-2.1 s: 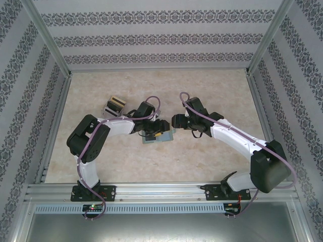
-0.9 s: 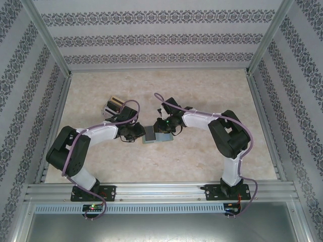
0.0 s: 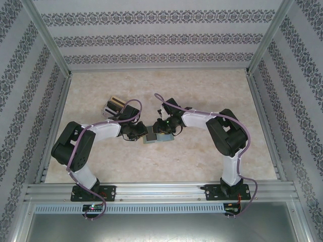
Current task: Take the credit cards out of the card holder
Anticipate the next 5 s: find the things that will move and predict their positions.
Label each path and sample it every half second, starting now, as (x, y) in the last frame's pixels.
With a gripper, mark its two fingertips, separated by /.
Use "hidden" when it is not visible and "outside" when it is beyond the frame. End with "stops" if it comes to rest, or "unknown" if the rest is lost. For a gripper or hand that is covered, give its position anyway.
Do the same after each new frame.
black credit card: (151, 133) (152, 133) (153, 133) (153, 132) (153, 132) (153, 132) (153, 132) (155, 132) (155, 132) (156, 131) (158, 130)
robot's right gripper: (154, 132)/(158, 132) (154, 132)/(158, 132) (155, 131)/(159, 132) (158, 131)/(161, 132) (158, 132)/(160, 132) (157, 132)/(159, 132) (158, 131)/(158, 131) (161, 131)/(161, 131) stops

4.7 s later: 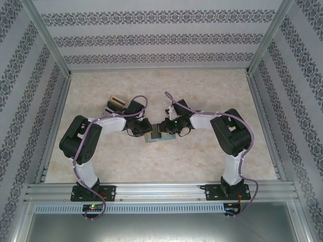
black credit card: (156, 131) (160, 130) (162, 123) (158, 116) (158, 111) (156, 111) hidden hidden hidden hidden (114, 109)
robot's left gripper: (150, 132)/(151, 131) (149, 132)/(151, 131) (147, 127)/(152, 125) (152, 121)/(159, 115) (156, 114)/(158, 112) (156, 114)/(156, 114) (141, 120)/(141, 119) (119, 116)/(119, 115) (118, 104)/(118, 104) (115, 107)/(115, 107) (116, 107)/(116, 107)
robot's right gripper: (159, 131)/(161, 132) (165, 130)/(165, 130) (166, 123)/(166, 123) (162, 116)/(162, 116) (164, 111)/(164, 111) (163, 111)/(164, 112) (163, 120)/(170, 124) (159, 127)/(170, 128) (161, 127)/(175, 127) stops

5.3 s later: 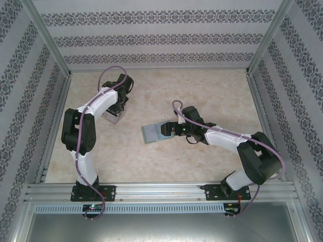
robot's left gripper: (115, 108)/(116, 107) (113, 108)/(119, 102) (108, 122)/(123, 112) (110, 132)/(125, 124) (117, 134)/(131, 126) (129, 134)/(139, 128) (144, 132)/(149, 128) (146, 131)/(150, 128) (148, 127)/(153, 125) (149, 127)/(151, 126) (150, 126)/(151, 125)
robot's right gripper: (162, 129)/(176, 128) (163, 128)/(177, 127) (154, 134)/(168, 129) (148, 136)/(160, 131) (155, 136)/(167, 132) (158, 134)/(167, 131) (159, 134)/(167, 131) (160, 133)/(166, 131) (160, 132)/(166, 131) (156, 134)/(165, 132) (158, 135)/(165, 131)

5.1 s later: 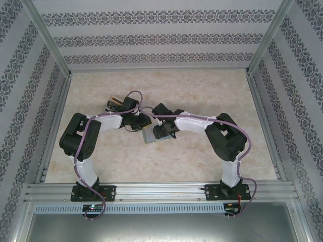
green card holder with clear sleeves: (158, 132) (158, 132) (158, 132) (158, 132) (158, 132) (158, 132) (158, 132) (158, 132) (159, 132) (163, 135) (169, 139)
pale pink credit card: (151, 133) (151, 133) (151, 133) (151, 133) (151, 133) (151, 133) (151, 133) (151, 133) (152, 133) (156, 135) (161, 139)
robot's left gripper: (149, 125)/(151, 124) (143, 125)/(147, 123) (145, 128)/(149, 125) (148, 128)/(151, 126) (150, 126)/(152, 124) (158, 129)/(162, 126) (161, 125)/(167, 122) (144, 123)/(150, 120) (136, 130)/(142, 126) (136, 134)/(145, 129) (148, 138)/(153, 136)
robot's right gripper: (158, 135)/(166, 131) (159, 134)/(166, 131) (160, 134)/(166, 131) (160, 134)/(166, 131) (160, 136)/(168, 133) (170, 126)/(180, 124) (171, 123)/(181, 122) (159, 128)/(165, 128) (151, 127)/(157, 128) (163, 133)/(169, 134) (167, 133)/(172, 134)

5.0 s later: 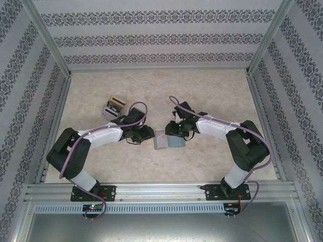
pale pink credit card: (161, 139) (161, 139) (162, 139) (162, 138) (163, 138) (164, 137) (165, 137) (166, 137) (167, 136) (171, 131) (171, 121)
robot's left gripper: (148, 138)/(153, 136) (154, 139)/(157, 137) (156, 138)/(158, 137) (157, 138)/(158, 138) (157, 138)/(157, 138) (157, 138)/(157, 138) (156, 139)/(158, 138) (157, 138)/(158, 138) (157, 138)/(158, 138) (156, 138)/(158, 137) (151, 124)/(161, 120)
robot's right gripper: (167, 133)/(172, 134) (166, 136)/(169, 137) (166, 137)/(168, 138) (166, 136)/(169, 137) (166, 135)/(167, 136) (166, 135)/(167, 135) (170, 134)/(171, 134) (168, 135)/(171, 136) (169, 135)/(169, 135) (176, 129)/(177, 129) (175, 119)/(175, 119)

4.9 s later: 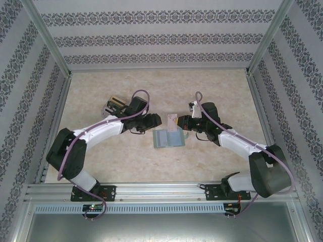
pale pink credit card: (172, 123) (166, 114) (166, 112) (164, 113) hidden hidden hidden hidden (112, 112) (112, 112) hidden
robot's left gripper: (151, 127)/(160, 124) (157, 121)/(165, 115) (162, 117)/(165, 114) (159, 118)/(159, 118) (125, 119)/(125, 119) (110, 114)/(111, 114) (112, 109)/(113, 109) (111, 112)/(111, 111) (111, 114)/(112, 113) (113, 112)/(116, 109) (107, 118)/(119, 109)
robot's right gripper: (176, 121)/(176, 121) (170, 112)/(170, 112) (170, 110)/(170, 110) (170, 113)/(174, 116) (165, 125)/(176, 127) (162, 132)/(177, 129) (168, 126)/(184, 123) (169, 127)/(184, 124) (169, 127)/(185, 125) (168, 128)/(184, 125) (164, 132)/(179, 128)

